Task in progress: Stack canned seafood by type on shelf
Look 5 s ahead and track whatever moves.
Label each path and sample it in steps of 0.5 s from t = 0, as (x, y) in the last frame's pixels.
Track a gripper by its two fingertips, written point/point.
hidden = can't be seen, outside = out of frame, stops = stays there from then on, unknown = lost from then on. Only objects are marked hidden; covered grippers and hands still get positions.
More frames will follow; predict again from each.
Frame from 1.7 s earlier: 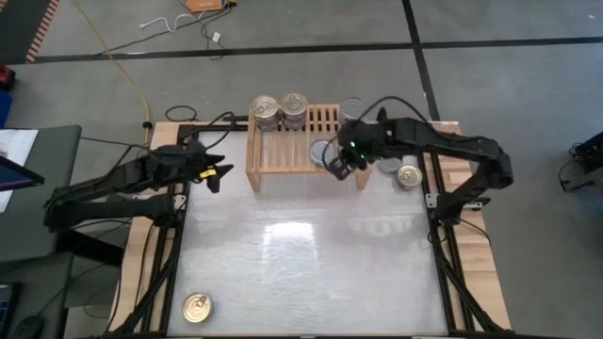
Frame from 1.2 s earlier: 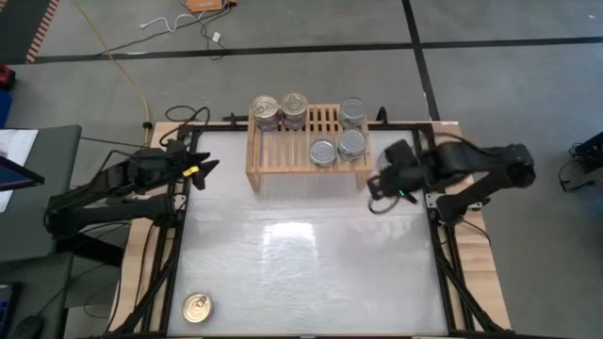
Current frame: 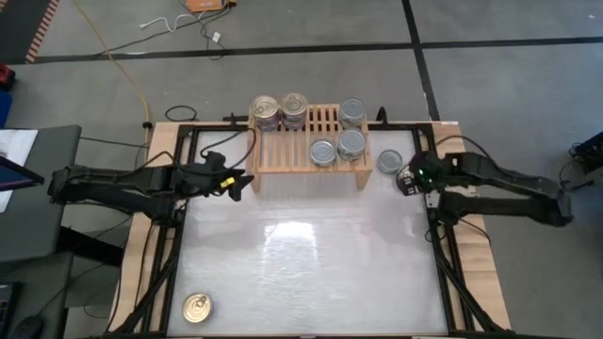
gold pull-tab can: (408, 178) (407, 178) (406, 179) (401, 205) (356, 236) (338, 242) (330, 241) (321, 241) stops
robot's left gripper: (246, 171)/(254, 176) (249, 172)/(256, 177) (248, 171)/(256, 177) (243, 169)/(248, 175) (238, 166)/(243, 174) (240, 177)/(246, 185) (256, 193)/(262, 199) (281, 206)/(290, 212) (297, 215)/(306, 222) stops
robot's right gripper: (414, 182)/(415, 182) (414, 181)/(415, 181) (412, 186)/(413, 186) (402, 215)/(403, 215) (353, 243)/(353, 243) (310, 242)/(310, 241) (341, 225)/(341, 225) (363, 237)/(364, 237) (361, 237)/(363, 236) (357, 239)/(360, 238) (340, 242)/(347, 239)

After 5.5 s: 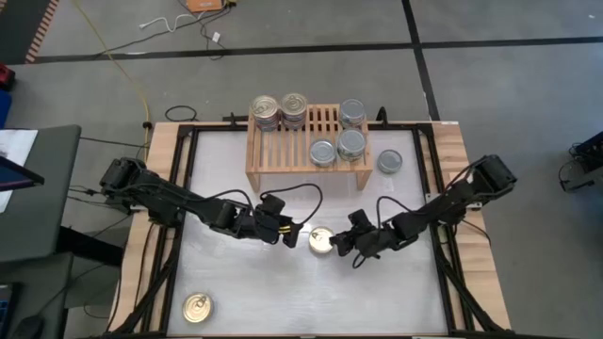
gold pull-tab can: (321, 241) (321, 241) (321, 241) (321, 241) (321, 241) (319, 245) (319, 250) (320, 251) (323, 255) (328, 259) (334, 264)
robot's left gripper: (294, 219)/(303, 225) (293, 221)/(302, 228) (293, 218)/(302, 224) (293, 218)/(302, 224) (296, 229)/(306, 233) (301, 236)/(311, 239) (302, 242)/(312, 244) (306, 252)/(316, 254) (310, 260)/(319, 260) (313, 260)/(322, 261) (319, 257)/(327, 257)
robot's right gripper: (330, 239)/(336, 236) (331, 238)/(337, 236) (332, 239)/(337, 237) (331, 237)/(336, 235) (331, 236)/(335, 235) (329, 241)/(333, 240) (330, 242)/(331, 241) (331, 244)/(332, 243) (332, 244)/(333, 244) (335, 247)/(336, 247) (339, 249)/(341, 248)

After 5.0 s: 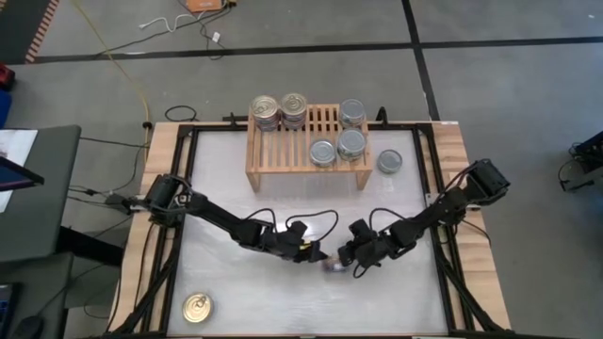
gold pull-tab can: (334, 264) (336, 265) (336, 265) (335, 263) (326, 254) (317, 245) (318, 245) (320, 252) (318, 257) (321, 255) (325, 253)
robot's left gripper: (319, 257)/(327, 257) (319, 257)/(327, 258) (316, 256)/(323, 260) (312, 253)/(316, 258) (315, 260)/(315, 260) (322, 248)/(322, 248) (307, 234)/(307, 234) (320, 242)/(320, 242) (319, 239)/(319, 239) (319, 239)/(320, 240) (322, 213)/(331, 221)
robot's right gripper: (339, 249)/(341, 248) (341, 246)/(341, 246) (358, 237)/(358, 237) (358, 269)/(358, 269) (337, 266)/(337, 266) (329, 253)/(329, 252) (331, 247)/(332, 247) (333, 236)/(333, 236) (347, 236)/(348, 236) (349, 240)/(350, 239) (352, 242)/(354, 241)

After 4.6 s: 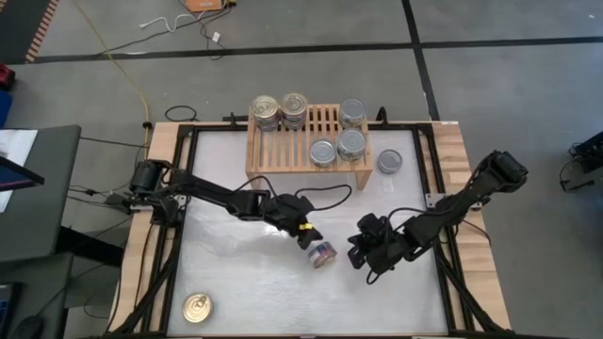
gold pull-tab can: (322, 254) (326, 252) (327, 252) (327, 252) (327, 252) (330, 251) (338, 251) (348, 255) stops
robot's left gripper: (321, 236)/(322, 238) (322, 211)/(331, 219) (320, 224)/(328, 236) (325, 230)/(334, 245) (324, 242)/(332, 256) (314, 243)/(324, 256) (322, 250)/(327, 257) (329, 252)/(329, 253) (334, 259)/(335, 260) (342, 257)/(346, 270) (354, 243)/(345, 264)
robot's right gripper: (349, 240)/(350, 239) (355, 243)/(356, 241) (362, 250)/(363, 248) (367, 248)/(368, 247) (369, 249)/(370, 247) (370, 247)/(371, 246) (372, 246)/(373, 244) (376, 249)/(377, 247) (380, 252)/(381, 252) (385, 260)/(386, 259) (387, 262)/(388, 262)

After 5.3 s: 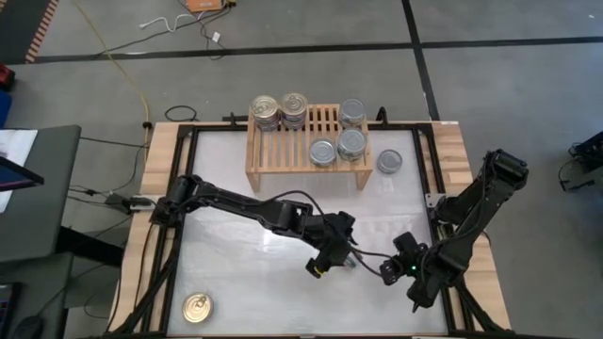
gold pull-tab can: (346, 256) hidden hidden (333, 227) (262, 157) (263, 151) (269, 150) (271, 149) stops
robot's left gripper: (355, 245)/(344, 264) (358, 251)/(347, 269) (355, 252)/(345, 266) (352, 224)/(347, 235) (267, 131)/(272, 143) (264, 148)/(267, 159) (271, 141)/(273, 154) (270, 136)/(273, 159) (265, 140)/(273, 164) (260, 142)/(271, 166) (253, 169)/(269, 189)
robot's right gripper: (386, 261)/(387, 261) (387, 263)/(388, 262) (389, 265)/(390, 264) (391, 265)/(392, 264) (392, 260)/(393, 260) (390, 251)/(391, 251) (387, 251)/(388, 250) (387, 251)/(388, 251) (388, 250)/(389, 250) (387, 251)/(388, 251) (381, 246)/(382, 246)

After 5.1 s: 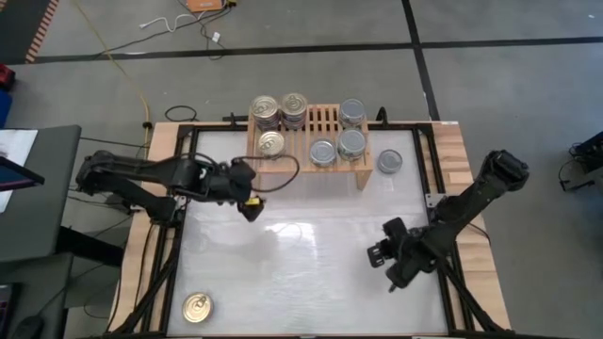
silver can: (389, 162) (389, 162) (389, 162) (389, 162) (390, 169) hidden hidden hidden (389, 203) hidden (368, 229)
robot's left gripper: (250, 180)/(265, 198) (245, 227)/(262, 236) (249, 230)/(264, 240) (249, 228)/(265, 237) (249, 229)/(264, 238) (250, 227)/(264, 239) (251, 224)/(264, 237) (251, 224)/(264, 238) (251, 226)/(263, 239) (252, 221)/(265, 234) (252, 220)/(265, 233)
robot's right gripper: (378, 243)/(379, 243) (382, 225)/(382, 225) (395, 178)/(395, 178) (392, 161)/(392, 161) (391, 170)/(391, 170) (404, 200)/(405, 200) (390, 221)/(391, 221) (400, 198)/(401, 197) (389, 210)/(389, 210) (344, 228)/(345, 228) (362, 226)/(363, 226)

